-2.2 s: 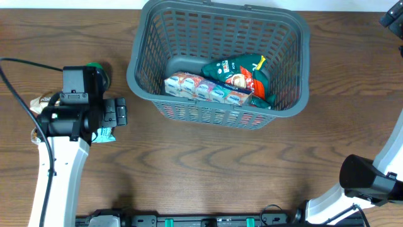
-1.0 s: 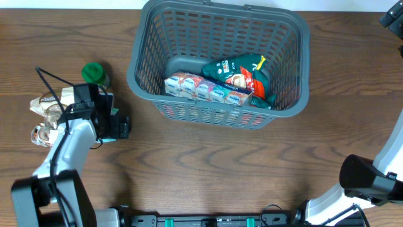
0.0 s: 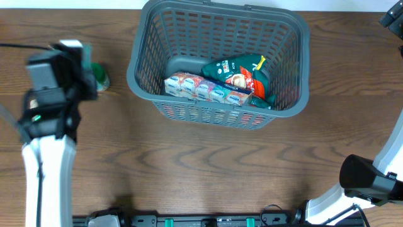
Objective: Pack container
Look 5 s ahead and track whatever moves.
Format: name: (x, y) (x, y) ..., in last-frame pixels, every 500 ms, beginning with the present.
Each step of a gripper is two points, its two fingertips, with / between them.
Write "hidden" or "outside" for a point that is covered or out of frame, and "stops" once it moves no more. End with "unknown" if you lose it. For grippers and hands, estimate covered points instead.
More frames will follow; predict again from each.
light teal wipes packet: (84, 62) (151, 44) (194, 41) hidden (191, 63) stops
jar with green lid: (96, 77) (96, 77) (96, 77) (96, 77) (96, 77) (96, 77) (96, 77) (96, 77) (96, 76) (98, 73) (100, 69)
robot's left gripper: (77, 70)/(78, 70) (139, 34)/(140, 34) (194, 46)/(194, 46) (179, 35)/(209, 52) (87, 39)/(131, 42) (63, 62)/(96, 53) (69, 63)/(101, 52) (81, 74)/(109, 63) (86, 83)/(113, 73) (93, 77)/(105, 73) (89, 68)/(101, 64)

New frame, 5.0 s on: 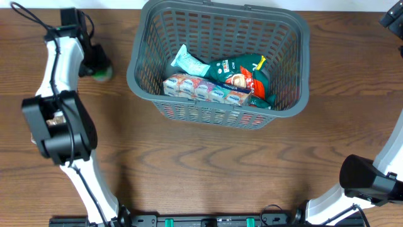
light teal wipes packet: (191, 63) (191, 63) (191, 63) (190, 65) (186, 65) (183, 65) stops
jar with green lid: (100, 69) hidden (213, 5) (207, 46) (202, 61) (198, 66) stops
robot's left gripper: (89, 68)/(101, 64) outside outside (199, 45)/(211, 48) (195, 58)/(213, 63) (170, 15)/(206, 25) (31, 79)/(72, 59) (25, 120)/(53, 96) (13, 128)/(47, 113) (30, 123)/(64, 117) (42, 124)/(72, 119)

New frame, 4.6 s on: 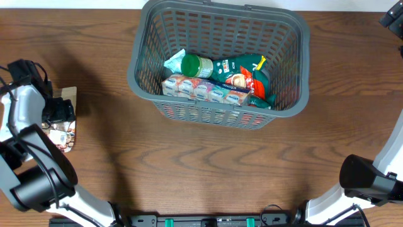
beige snack pouch with clear window: (55, 119) (57, 118) (63, 117) (43, 30) (129, 45) (216, 60) (244, 69) (236, 69) stops
robot's left gripper: (33, 124)/(66, 119) (52, 121)/(69, 118) (65, 119)/(66, 119) (40, 6)/(41, 6) (181, 1)/(181, 2) (238, 58)/(239, 59) (236, 62)/(253, 82) (184, 19)/(217, 40) (62, 48)/(111, 51) (60, 48)/(110, 51) (43, 64)/(98, 65)

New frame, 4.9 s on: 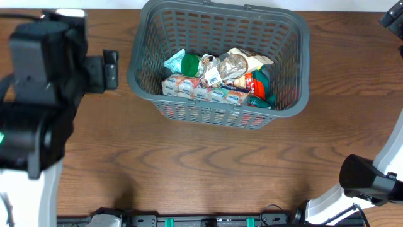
robot's left gripper: (53, 55)/(105, 57) (23, 120)/(79, 111) (87, 122)/(120, 115) stops

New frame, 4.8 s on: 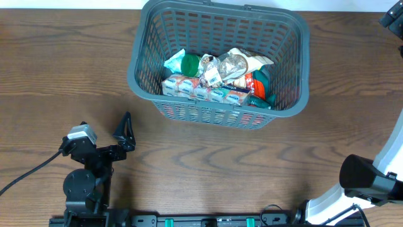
robot's right gripper: (401, 16)/outside (401, 16)/outside (401, 16)/outside outside/(394, 16) outside (299, 62)/(345, 59) (290, 106)/(330, 101) (291, 117)/(330, 113) (283, 121)/(319, 116) (280, 124)/(315, 119) (277, 129)/(310, 124)

